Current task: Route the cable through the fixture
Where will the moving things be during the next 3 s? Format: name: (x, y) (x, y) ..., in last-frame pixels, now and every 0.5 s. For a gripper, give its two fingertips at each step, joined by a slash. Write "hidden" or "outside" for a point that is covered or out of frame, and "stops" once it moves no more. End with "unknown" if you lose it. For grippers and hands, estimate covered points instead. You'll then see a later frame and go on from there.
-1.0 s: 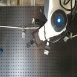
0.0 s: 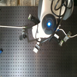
white cable: (40, 29) (40, 29) (39, 29) (40, 27) (41, 26) (41, 25) (42, 25)
robot's right gripper: (44, 32)/(45, 32) (42, 32)/(42, 32) (42, 31)/(42, 31) (43, 30)/(43, 30) (44, 28)/(44, 28) (44, 26)/(44, 26) (44, 26)/(44, 25)

